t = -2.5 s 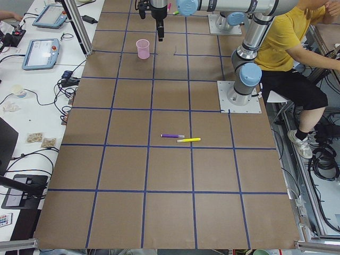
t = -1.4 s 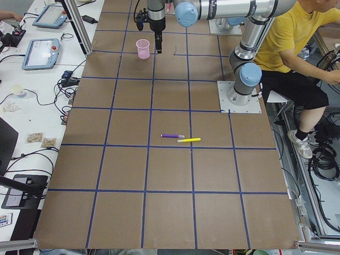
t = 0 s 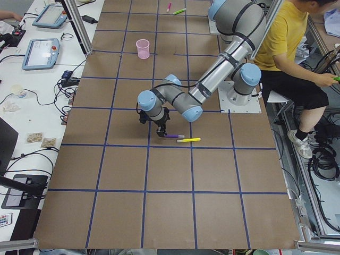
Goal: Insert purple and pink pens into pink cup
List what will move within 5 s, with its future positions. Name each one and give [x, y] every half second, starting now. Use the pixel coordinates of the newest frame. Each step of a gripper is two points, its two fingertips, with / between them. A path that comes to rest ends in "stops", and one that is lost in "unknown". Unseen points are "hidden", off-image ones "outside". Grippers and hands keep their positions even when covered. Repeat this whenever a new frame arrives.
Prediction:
purple pen: [173, 136] [173, 136] [172, 136] [170, 132] [167, 127] [165, 124] [164, 121] [162, 118] [162, 114] [161, 110] [160, 106]
pink pen: [169, 7] [169, 7] [169, 7] [169, 7] [169, 7] [169, 7] [169, 7] [168, 7] [165, 5] [162, 2] [158, 3]
robot's left gripper: [166, 134]/[169, 120] [167, 139]/[169, 126] [167, 140]/[169, 130] [168, 136]/[168, 134] [162, 129]/[162, 127] [160, 124]/[160, 122] [158, 121]/[159, 119] [157, 119]/[158, 116] [156, 117]/[157, 115] [155, 112]/[156, 109] [154, 104]/[155, 102]
robot's right gripper: outside outside outside [175, 2]/[166, 2] [175, 5]/[167, 5] [174, 6]/[165, 5] [173, 6]/[165, 6] [170, 7]/[168, 7] outside outside outside

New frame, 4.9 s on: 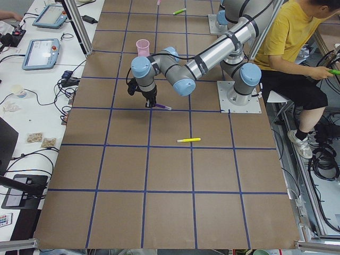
purple pen: [160, 106] [160, 104] [160, 101] [159, 99] [158, 97] [154, 86] [149, 70] [139, 44] [133, 31] [135, 32] [137, 36]
pink pen: [159, 1] [155, 13] [151, 25] [148, 35] [146, 41] hidden hidden [144, 46] stops
robot's left gripper: [154, 106]/[155, 103] [153, 101]/[154, 98] [153, 100]/[154, 97] [153, 100]/[154, 97] [152, 99]/[153, 97] [148, 90]/[148, 88] [144, 71]/[145, 69] [135, 45]/[135, 43] [128, 31]/[128, 28] [129, 33]/[129, 31] [133, 35]/[133, 33]
robot's right gripper: outside [158, 4]/[156, 3] [153, 20]/[151, 19] [153, 30]/[150, 29] [150, 36]/[148, 35] [151, 35]/[144, 30] [150, 16]/[142, 9] [161, 3]/outside outside stops

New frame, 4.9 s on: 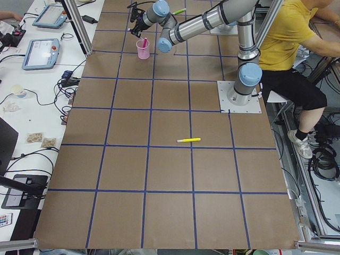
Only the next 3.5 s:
purple pen: [137, 36] [138, 39] [140, 43] [141, 47] stops
robot's left gripper: [133, 35]/[133, 33] [134, 38]/[135, 36] [136, 41]/[136, 39] [134, 42]/[136, 30] [141, 43]/[142, 31] [154, 50]/[155, 39] [156, 45]/[157, 34] [157, 42]/[157, 32]

